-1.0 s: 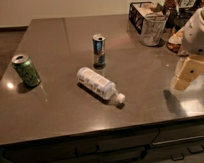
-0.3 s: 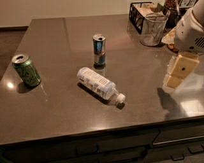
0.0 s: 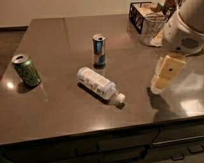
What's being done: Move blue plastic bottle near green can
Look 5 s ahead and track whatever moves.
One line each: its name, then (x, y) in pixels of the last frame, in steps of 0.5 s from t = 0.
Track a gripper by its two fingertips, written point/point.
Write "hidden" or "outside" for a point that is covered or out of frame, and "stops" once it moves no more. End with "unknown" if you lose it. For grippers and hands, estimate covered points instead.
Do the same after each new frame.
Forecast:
clear plastic bottle with blue label: (99, 85) (99, 85) (99, 85) (99, 85) (99, 85) (99, 85) (99, 85) (93, 84) (88, 83) (72, 80) (62, 80)
robot gripper: (155, 92)/(155, 78) (136, 96)/(136, 82) (115, 102)/(116, 85) (98, 107)/(101, 89) (88, 110)/(93, 91) (88, 106)/(95, 87) (91, 102)/(98, 83) (88, 97)/(94, 82) (85, 93)/(90, 81) (70, 90)/(73, 79) (61, 91)/(64, 79)

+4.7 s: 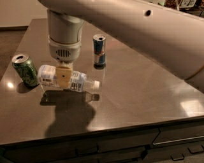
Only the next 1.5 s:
clear plastic bottle with blue label: (66, 79) (60, 81) (54, 82) (50, 83)
robot gripper: (65, 90)/(68, 78) (59, 91)/(62, 79) (52, 92)/(55, 80) (48, 93)/(51, 81)

